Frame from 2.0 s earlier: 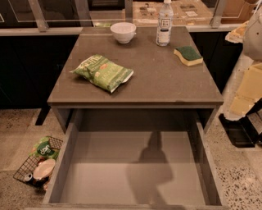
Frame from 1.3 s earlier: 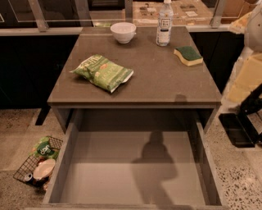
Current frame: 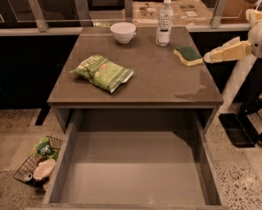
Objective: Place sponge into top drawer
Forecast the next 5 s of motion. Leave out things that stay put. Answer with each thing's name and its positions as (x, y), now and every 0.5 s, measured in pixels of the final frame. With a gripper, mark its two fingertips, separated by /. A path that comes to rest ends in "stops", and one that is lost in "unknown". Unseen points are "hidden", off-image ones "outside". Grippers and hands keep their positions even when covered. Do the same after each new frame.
green and yellow sponge: (188, 56) (188, 56) (188, 56) (188, 56) (188, 56) (188, 56) (188, 56) (185, 55) (183, 55) (182, 55) (181, 55)
robot gripper: (206, 58)/(248, 12) (200, 55)/(242, 11) (190, 49)/(230, 12) (185, 47)/(222, 20) (184, 50)/(221, 30) (180, 58)/(212, 42) (175, 63)/(202, 50) (178, 60)/(193, 51) (177, 60)/(192, 51) (176, 59)/(190, 52) (175, 59)/(189, 51)

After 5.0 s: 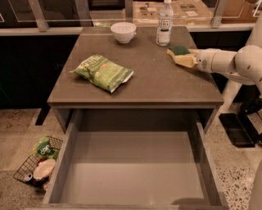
green and yellow sponge: (181, 55) (192, 51) (206, 49) (209, 70) (212, 91) (206, 109) (200, 119) (188, 122) (166, 134) (144, 146) (129, 153)
robot gripper: (175, 59)/(189, 51) (187, 58)/(201, 47) (201, 59)/(214, 43) (204, 82)/(218, 62) (208, 105)/(221, 80) (203, 123)/(214, 99) (196, 132)/(208, 109) (185, 135)/(195, 113) (165, 147)/(172, 124) (144, 158)/(149, 135) (130, 164)/(133, 141)

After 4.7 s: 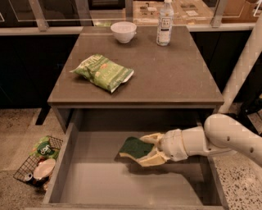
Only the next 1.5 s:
green and yellow sponge: (137, 150) (124, 154) (121, 155) (121, 155)
robot gripper: (138, 162)/(141, 139) (126, 165)/(129, 142) (123, 166)/(125, 144) (123, 167)/(126, 144)

